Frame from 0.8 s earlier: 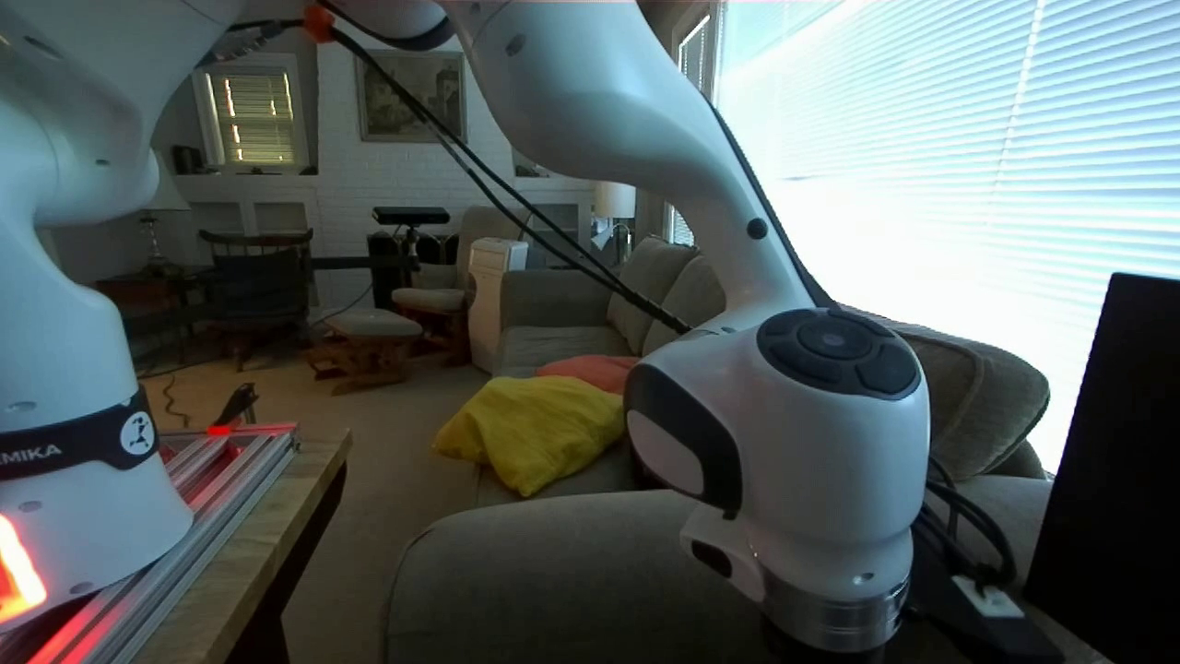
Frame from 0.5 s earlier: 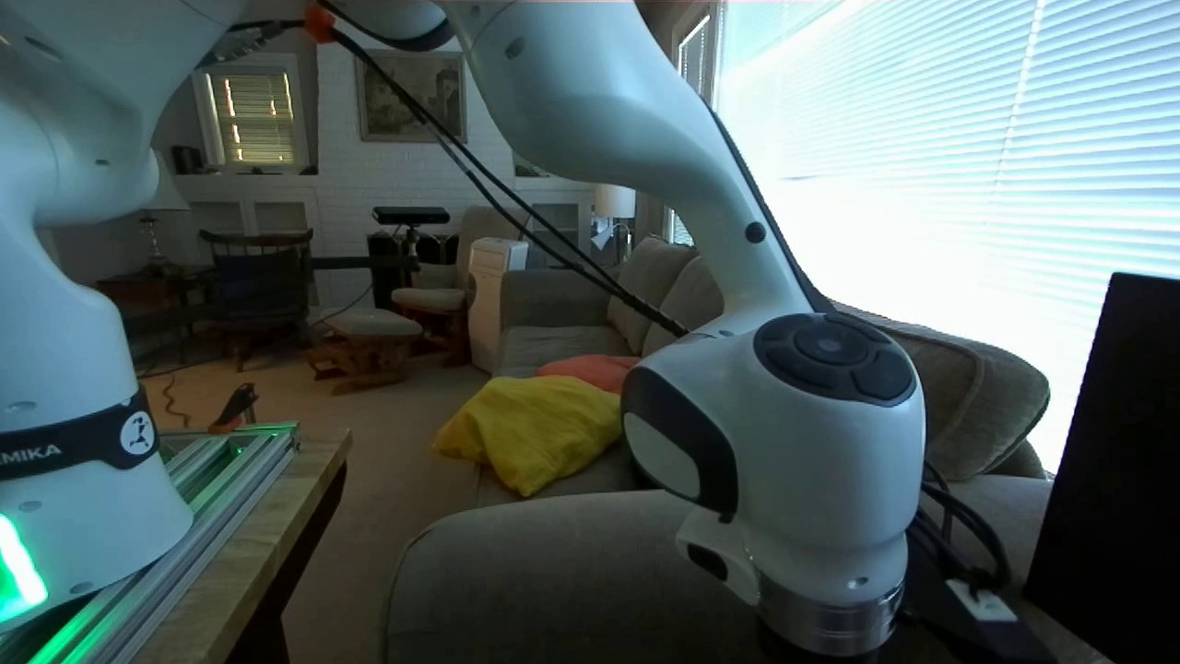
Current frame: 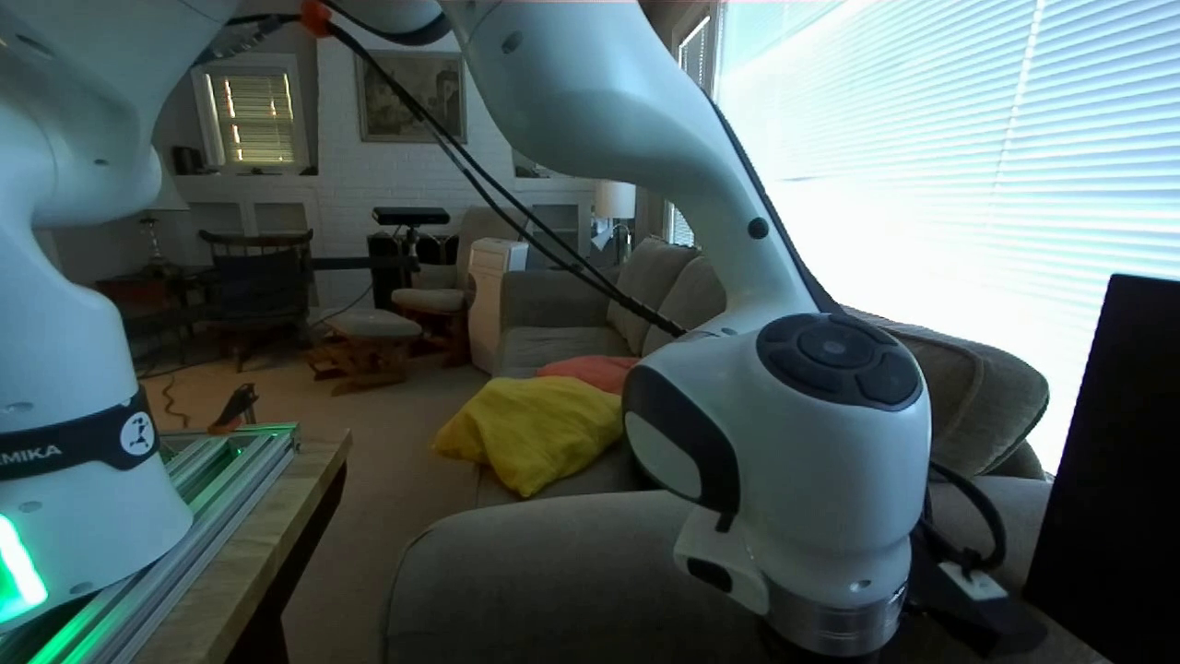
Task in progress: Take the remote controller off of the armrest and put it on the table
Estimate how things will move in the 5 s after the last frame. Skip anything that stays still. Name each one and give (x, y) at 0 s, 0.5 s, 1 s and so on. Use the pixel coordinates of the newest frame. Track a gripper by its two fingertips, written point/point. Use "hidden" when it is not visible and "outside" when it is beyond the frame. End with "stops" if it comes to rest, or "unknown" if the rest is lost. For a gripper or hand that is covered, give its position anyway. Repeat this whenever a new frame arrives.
gripper: outside outside outside outside outside outside outside (751, 576)/(909, 648) (662, 432)/(781, 435) (655, 487)/(791, 477) (653, 507)/(790, 493)

